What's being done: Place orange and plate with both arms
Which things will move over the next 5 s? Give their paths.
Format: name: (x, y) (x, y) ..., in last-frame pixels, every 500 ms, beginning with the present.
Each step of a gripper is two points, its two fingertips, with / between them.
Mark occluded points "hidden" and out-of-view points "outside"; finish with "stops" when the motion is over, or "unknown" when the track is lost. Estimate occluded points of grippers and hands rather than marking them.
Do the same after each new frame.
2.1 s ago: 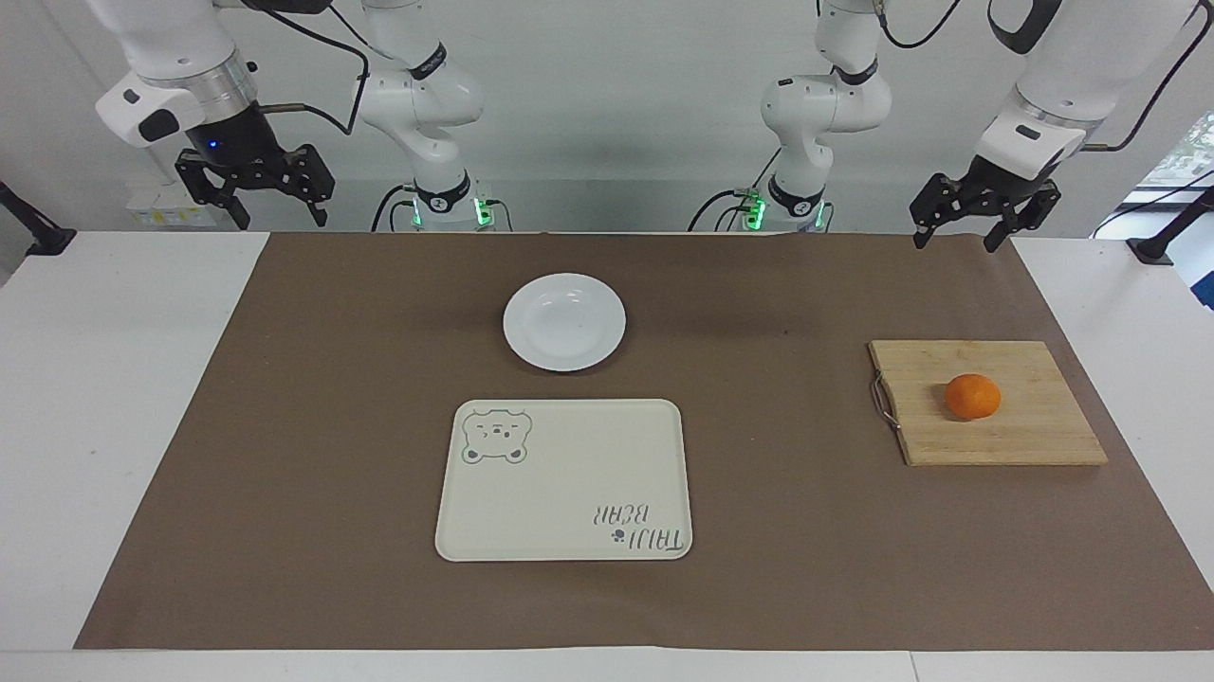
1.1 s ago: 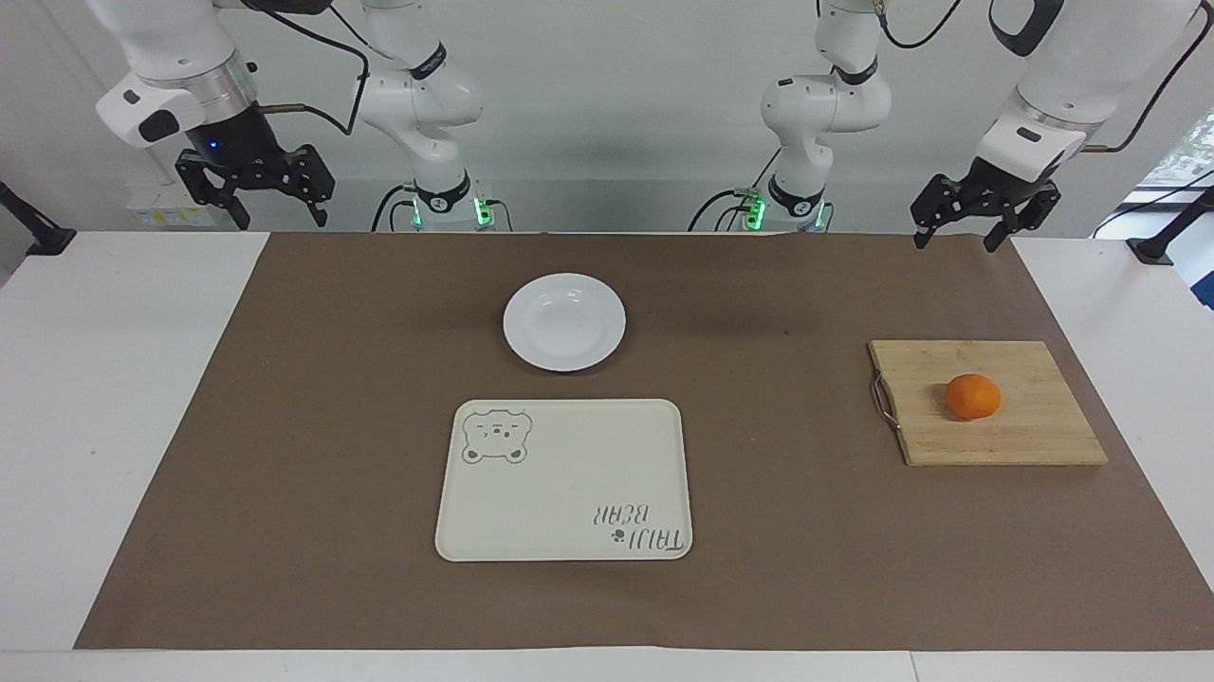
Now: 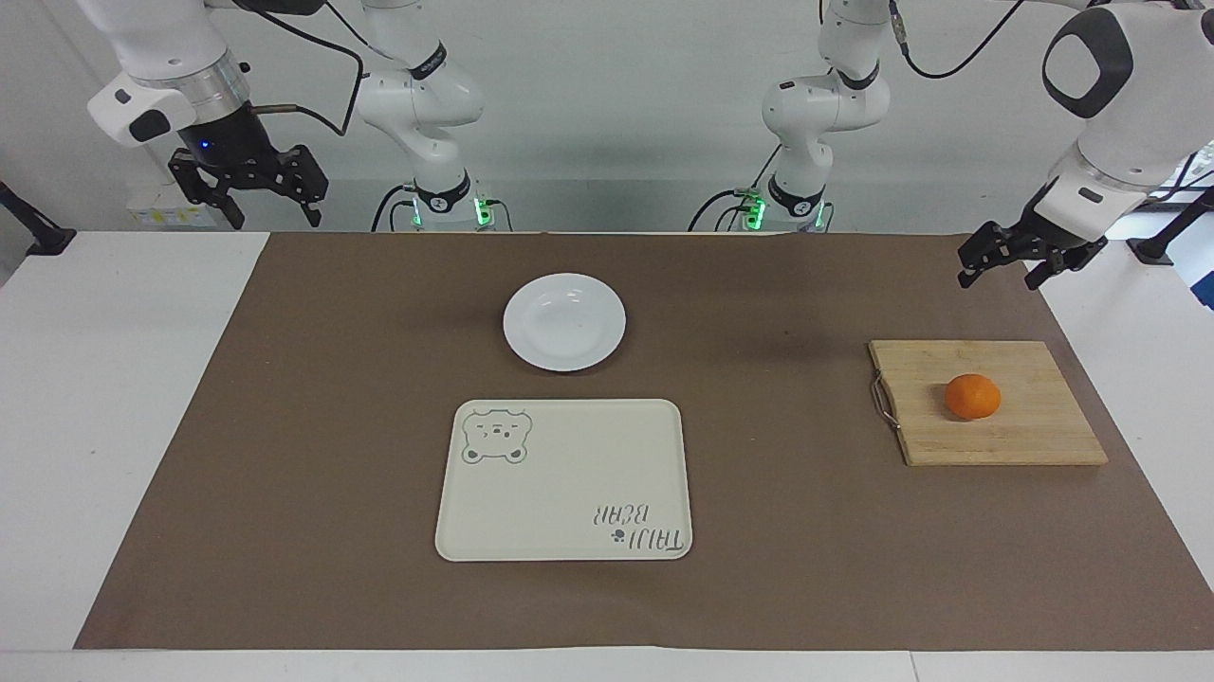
orange: (971, 396) (971, 396) (971, 396) (971, 396) (977, 398) (994, 391) (1006, 372) (1012, 332) (973, 317) (854, 311) (687, 309)
robot's left gripper: (965, 279)/(1027, 278) (977, 326)/(1038, 329) (973, 367)/(1027, 369) (947, 393)/(998, 394) (951, 398)/(988, 399) (969, 391)/(1008, 390) (983, 355)/(1025, 352) (982, 316)/(1027, 313) (906, 321)/(952, 318) (787, 312)/(832, 307) (654, 320)/(696, 315)

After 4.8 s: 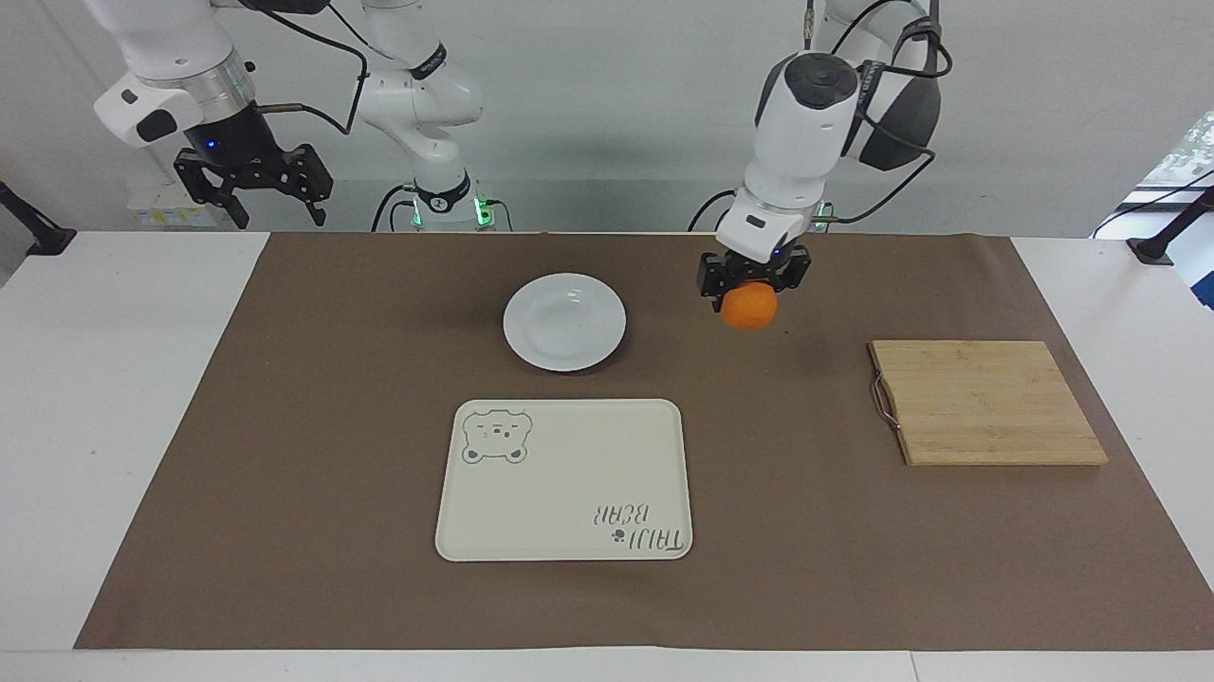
orange: (749, 303) (622, 314) (576, 309) (574, 315) stops
robot's left gripper: (722, 312)/(767, 307) (594, 323)/(634, 319) (551, 319)/(588, 315) (545, 328)/(581, 323) (545, 329)/(592, 324) (589, 330)/(637, 319) (681, 364)/(733, 354) (805, 371)/(861, 365) (892, 337)/(953, 337) (919, 278)/(988, 280) (927, 280)/(994, 282)
robot's right gripper: (246, 222)/(318, 220) (247, 222)/(318, 220) (248, 231)/(320, 229) (248, 234)/(320, 232) (255, 236)/(325, 234) (306, 250)/(368, 240) (370, 282)/(420, 264) (415, 294)/(456, 273) (447, 304)/(483, 283) (470, 313)/(504, 296) (495, 321)/(527, 305)

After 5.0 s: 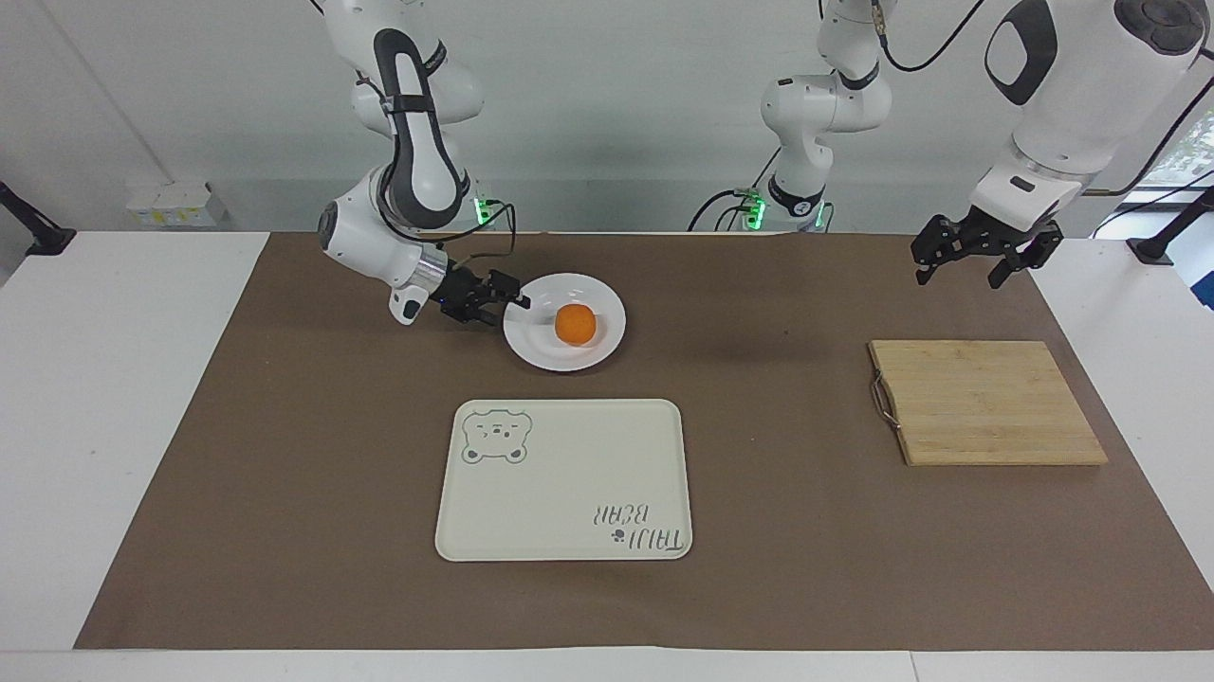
orange: (575, 324) (575, 324) (577, 324) (591, 324) (599, 323) (609, 323) (617, 319) (614, 324) (604, 349) (602, 403) (591, 450)
white plate: (563, 322) (563, 322) (567, 322) (575, 322) (576, 322) (581, 325) (586, 323) (585, 333) (584, 365) (579, 415) (567, 447)
robot's right gripper: (495, 320)/(527, 305) (502, 324)/(532, 309) (514, 323)/(537, 312) (523, 321)/(529, 319) (526, 318)/(528, 317) (534, 324)/(536, 323) (533, 321)/(534, 320) (532, 331)/(533, 329) (529, 361)/(530, 359) (519, 413)/(520, 413) (509, 433)/(510, 432)

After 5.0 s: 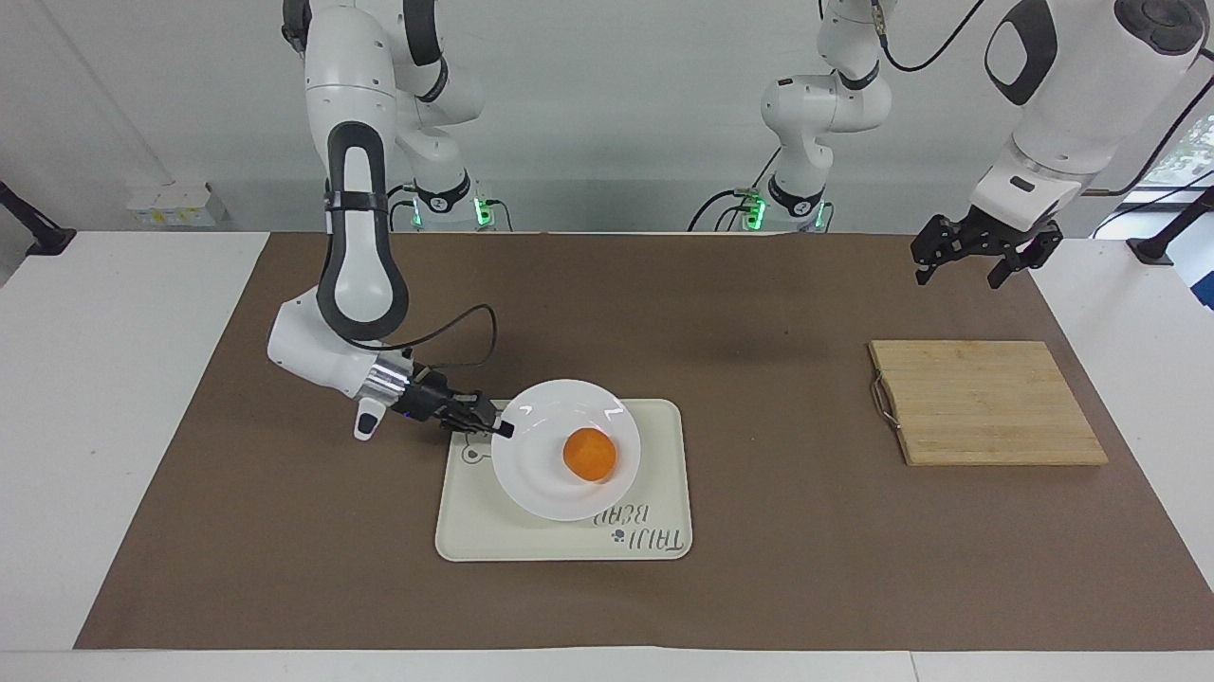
robot's right gripper: (509, 433)/(510, 432) (508, 441)/(509, 440) (507, 444)/(509, 444) (500, 448)/(514, 442) (487, 451)/(507, 443) (456, 453)/(491, 440) (395, 447)/(441, 435) (335, 394)/(387, 397) (281, 330)/(337, 334) (251, 263)/(314, 267) (254, 244)/(320, 247)

